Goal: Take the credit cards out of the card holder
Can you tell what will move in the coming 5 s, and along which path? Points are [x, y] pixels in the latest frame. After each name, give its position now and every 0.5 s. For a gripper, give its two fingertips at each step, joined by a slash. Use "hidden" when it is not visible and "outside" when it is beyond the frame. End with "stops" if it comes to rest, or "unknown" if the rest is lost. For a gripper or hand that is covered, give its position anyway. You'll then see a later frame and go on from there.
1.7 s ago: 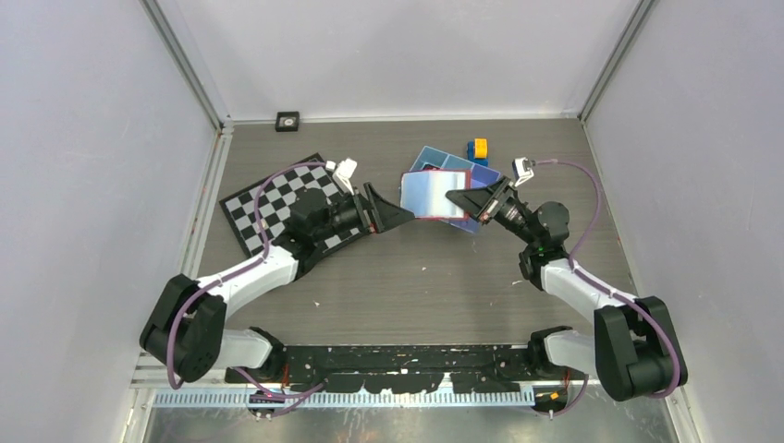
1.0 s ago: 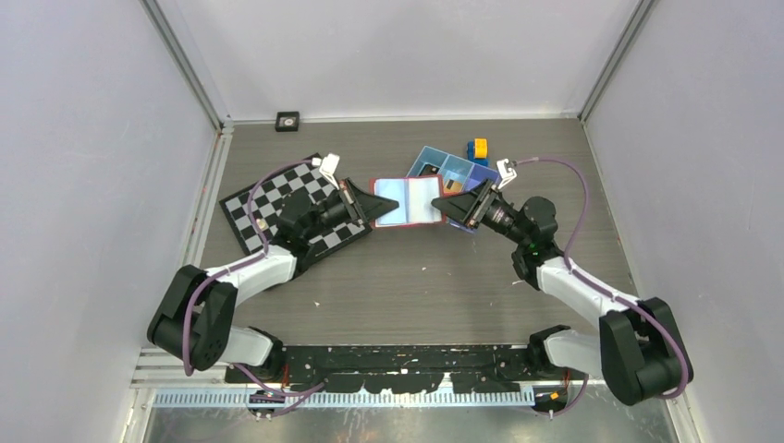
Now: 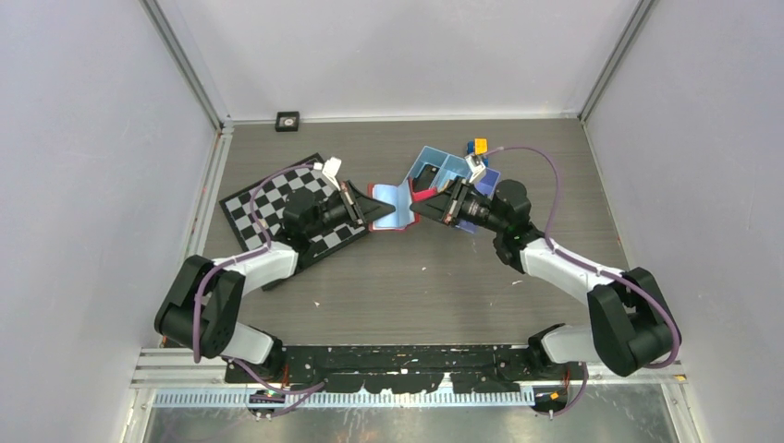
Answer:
red card holder: [393, 206] [394, 207] [393, 207] [392, 206] [397, 207] [402, 209] [405, 209] [407, 209] [407, 211] [410, 211] [415, 209]
robot's right gripper: [411, 207]/[411, 207] [409, 211]/[413, 213] [410, 214]/[410, 215] [404, 209]/[406, 212] [408, 207]/[415, 212] [417, 214]/[418, 214] [418, 214]/[419, 215] [419, 211]/[425, 215] [446, 204]/[457, 207] [414, 219]/[421, 221] [415, 208]/[416, 209]

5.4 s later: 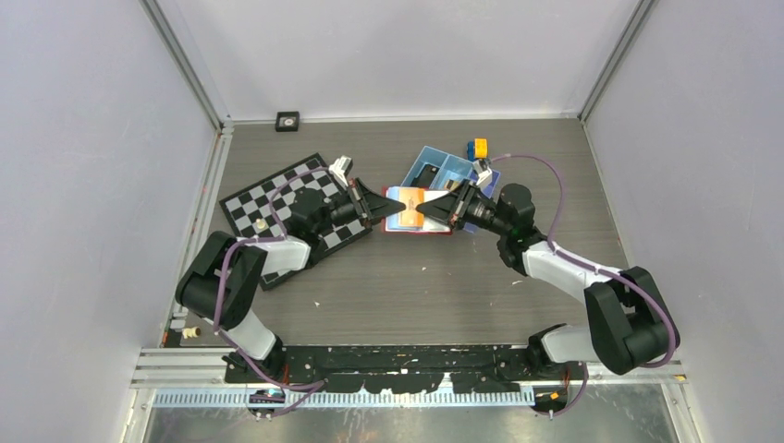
red card holder: [416, 210] [402, 208] [393, 208] [389, 209] [388, 209] [388, 209] [394, 206] [398, 204] [399, 202] [393, 210] [393, 221]
orange credit card: [412, 207] [440, 196] [450, 188] [450, 179] [448, 185] [448, 192] [448, 192] [448, 192] [448, 192] hidden hidden
robot's left gripper: [403, 205]/[403, 204] [391, 204]/[392, 203] [381, 204]/[381, 203] [378, 206]/[379, 205] [378, 206]/[379, 205] [378, 206]/[379, 206] [380, 205]/[380, 204] [386, 199]/[386, 199] [388, 199]/[388, 198] [390, 211]/[391, 210] [394, 220]/[395, 219]
robot's right gripper: [419, 206]/[419, 206] [450, 195]/[450, 195] [461, 190]/[461, 190] [456, 175]/[456, 175] [456, 180]/[456, 180] [453, 177]/[460, 186] [435, 180]/[450, 190] [435, 208]/[445, 215] [424, 207]/[427, 210] [406, 221]/[408, 221] [407, 230]/[416, 231]

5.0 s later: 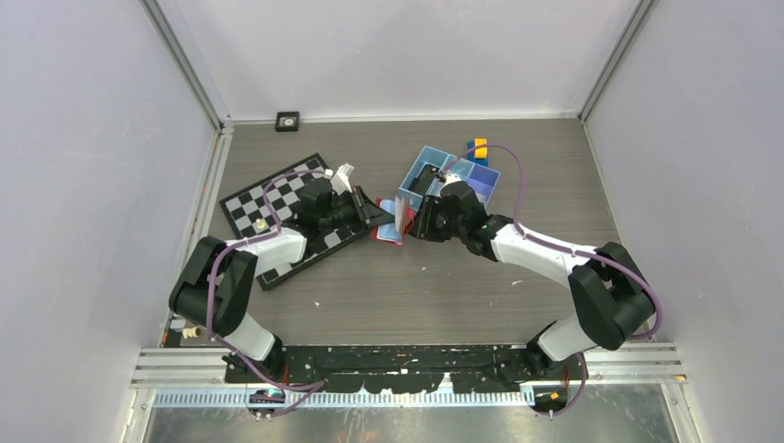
red card holder: [393, 220] [391, 235] [388, 247] [394, 244] [406, 241] [409, 248] stops
robot's left gripper: [394, 219]/[395, 219] [393, 234]/[394, 233] [387, 247]/[397, 241] [372, 237]/[383, 233] [382, 249]/[385, 249] [391, 251]/[392, 251] [370, 239]/[371, 239] [355, 225]/[359, 224] [324, 225]/[351, 223] [294, 221]/[329, 221] [274, 221]/[310, 218]
robot's right gripper: [407, 230]/[415, 231] [403, 234]/[419, 234] [394, 243]/[407, 243] [404, 242]/[407, 242] [417, 234]/[421, 234] [397, 249]/[418, 245] [386, 245]/[413, 244] [386, 238]/[412, 236] [432, 211]/[466, 210] [485, 198]/[521, 203] [514, 217]/[547, 226]

